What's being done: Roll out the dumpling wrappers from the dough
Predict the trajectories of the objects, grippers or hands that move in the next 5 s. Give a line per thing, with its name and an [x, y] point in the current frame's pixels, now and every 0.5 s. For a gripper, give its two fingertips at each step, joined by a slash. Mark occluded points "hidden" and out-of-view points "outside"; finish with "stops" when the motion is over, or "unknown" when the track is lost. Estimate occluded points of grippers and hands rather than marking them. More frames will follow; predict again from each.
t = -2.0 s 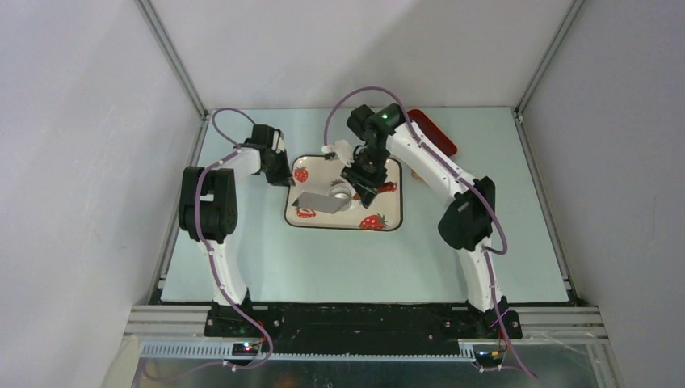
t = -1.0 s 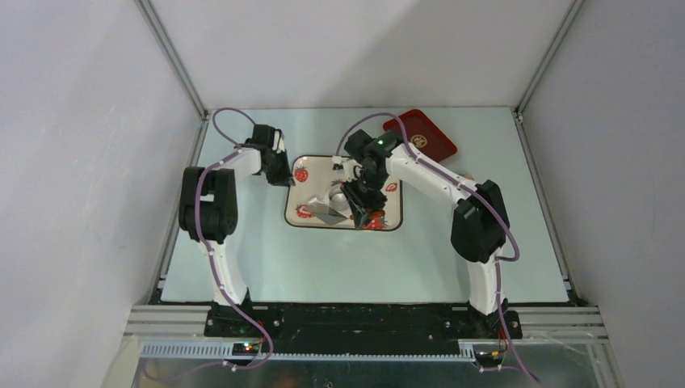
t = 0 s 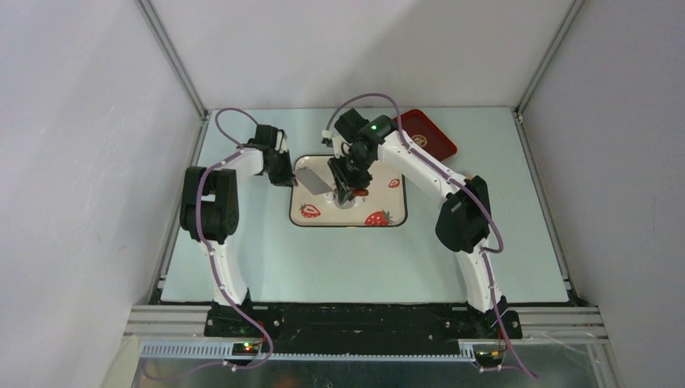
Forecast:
metal spatula with wooden handle: [329, 183] [384, 195] [396, 206] [401, 214] [394, 220] [392, 218] [397, 209] [397, 213] [396, 220] [394, 216] [392, 209]
robot's right gripper: [341, 203]/[347, 200] [402, 213]/[407, 208] [431, 228]/[436, 223] [423, 230]/[428, 225] [415, 239]/[420, 233] [412, 238]/[418, 233] [414, 230]/[420, 226] [415, 231]/[420, 227] [417, 242]/[422, 237] [411, 235]/[417, 230] [409, 227]/[414, 223]

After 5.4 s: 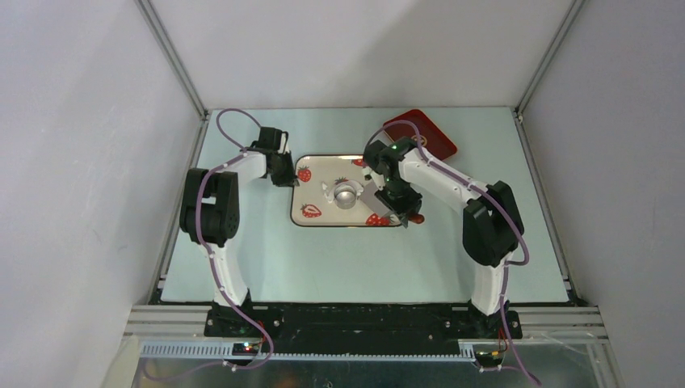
metal spatula with wooden handle: [391, 204] [389, 195] [384, 185] [369, 171] [375, 166] [389, 163] [403, 160] [404, 178] [404, 197] [401, 200] [396, 191]
white dough scrap: [340, 192] [339, 190] [337, 188] [332, 182] [339, 173] [349, 163] [360, 154] [362, 171] [364, 189] [364, 190] [361, 181]
robot's right gripper: [407, 224]/[413, 220] [406, 215]/[411, 210] [403, 200]/[407, 195] [390, 184]/[394, 178] [376, 176]/[380, 170] [397, 169]/[402, 163] [420, 177]/[425, 171] [426, 203]/[431, 197] [421, 214]/[425, 209] stops

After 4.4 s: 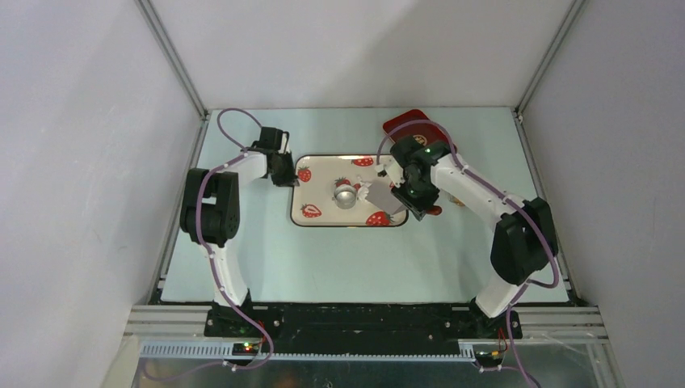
metal spatula with wooden handle: [401, 200] [397, 193] [386, 178] [368, 175] [361, 172] [376, 167] [389, 163] [396, 167] [404, 157] [401, 164] [425, 178]
white dough scrap: [364, 191] [362, 183] [353, 168] [330, 168] [320, 166] [336, 158] [347, 148] [353, 149] stops
robot's right gripper: [420, 217]/[424, 212] [418, 212]/[423, 207] [402, 184]/[407, 178] [370, 166]/[374, 161] [382, 189]/[386, 186] [392, 183]/[396, 181] [403, 178]/[408, 175] [418, 188]/[423, 183] [427, 175]/[432, 170] [423, 185]/[429, 181] [433, 197]/[439, 194]

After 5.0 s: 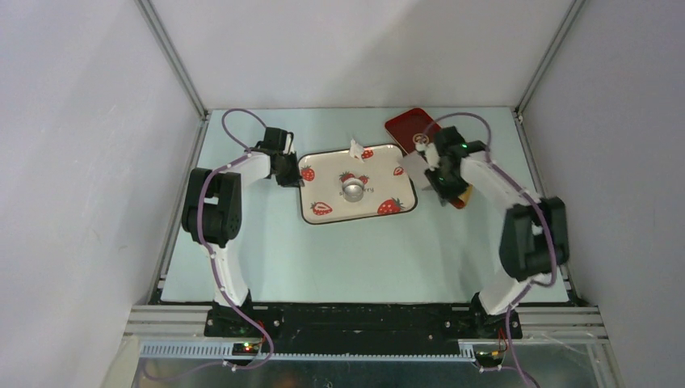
metal spatula with wooden handle: [430, 180] [466, 228] [468, 240] stops
robot's right gripper: [443, 203]/[449, 200] [485, 249]/[490, 244] [488, 260]/[498, 249] [482, 237]/[497, 220] [401, 178]/[417, 163] [367, 185]/[384, 169] [366, 181]/[383, 167] [354, 180]/[366, 170] [357, 185]/[365, 179] [359, 187]/[364, 183] [361, 181]/[361, 181]

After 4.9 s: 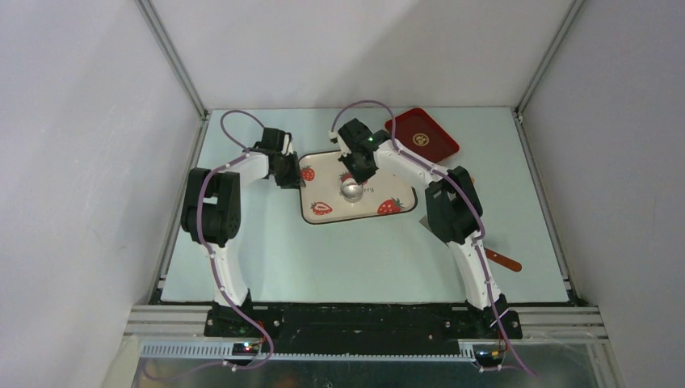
metal ring cutter: [351, 190] [350, 176] [338, 157] [326, 165] [317, 169] [321, 168] stops
robot's right gripper: [361, 182]/[361, 182] [359, 172]/[359, 172] [348, 148]/[348, 148] [335, 160]/[335, 160] [326, 164]/[326, 164] [323, 162]/[339, 156] [427, 177]/[443, 162] [489, 269]/[507, 247] [486, 269]/[503, 250] [482, 262]/[496, 248] [491, 261]/[494, 257]

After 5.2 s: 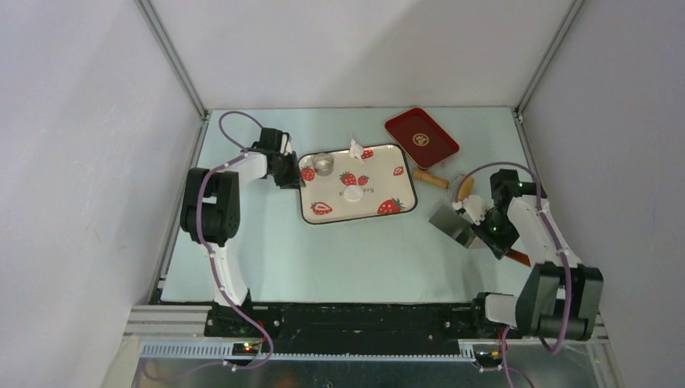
strawberry-patterned tray: [358, 183] [358, 183] [358, 183] [358, 184] [366, 186] [370, 190] stops
metal spatula with wooden handle: [478, 236] [452, 213] [425, 189] [422, 195] stops
metal ring cutter: [323, 164] [323, 164] [323, 164] [324, 163] [332, 165] [338, 167] stops
white dough scrap: [356, 149] [356, 149] [356, 149] [358, 149] [366, 152] [371, 154] stops
round white dough wrapper: [352, 194] [352, 194] [352, 194] [353, 194] [359, 197] [365, 199] stops
wooden dough roller: [446, 187] [446, 187] [446, 187] [447, 187] [454, 185] [458, 185] stops
robot's left gripper: [298, 187]/[304, 185] [298, 187]/[304, 185] [298, 187]/[304, 185] [303, 185]/[305, 185] [309, 186]/[311, 185] [315, 188]/[317, 187] stops
robot's right gripper: [498, 255]/[502, 250] [475, 199]/[477, 192] [448, 176]/[449, 170] [450, 187]/[449, 182] stops

